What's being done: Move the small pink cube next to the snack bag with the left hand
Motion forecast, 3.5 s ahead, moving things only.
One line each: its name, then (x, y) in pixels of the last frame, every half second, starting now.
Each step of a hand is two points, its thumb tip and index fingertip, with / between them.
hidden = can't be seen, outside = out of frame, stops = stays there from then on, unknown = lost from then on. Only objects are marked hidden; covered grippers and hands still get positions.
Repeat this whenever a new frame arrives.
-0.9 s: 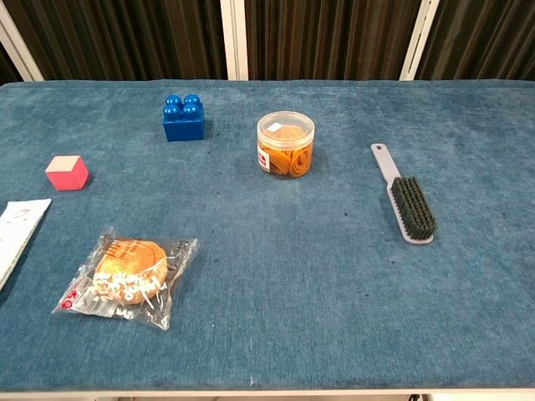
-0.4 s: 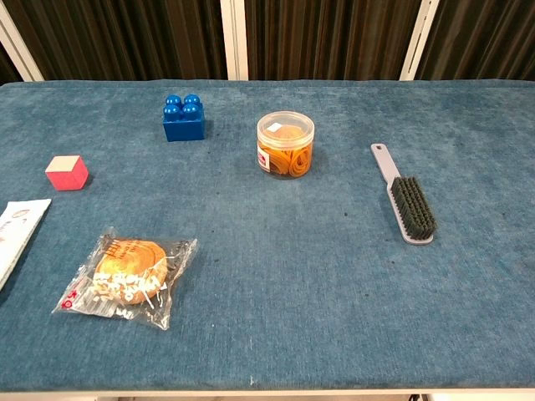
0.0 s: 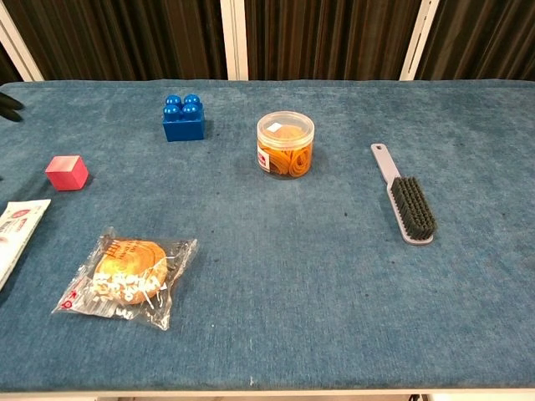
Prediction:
small pink cube: (67, 173) (67, 173) (68, 173) (100, 164) (145, 202) (135, 218) stops
left robot hand: (2, 178)/(23, 107) (53, 187)/(67, 137) (69, 177)/(74, 158) (101, 167)/(105, 149) (145, 207)/(153, 186) (131, 223)/(142, 198) (112, 212)/(127, 170) (101, 206)/(119, 154)

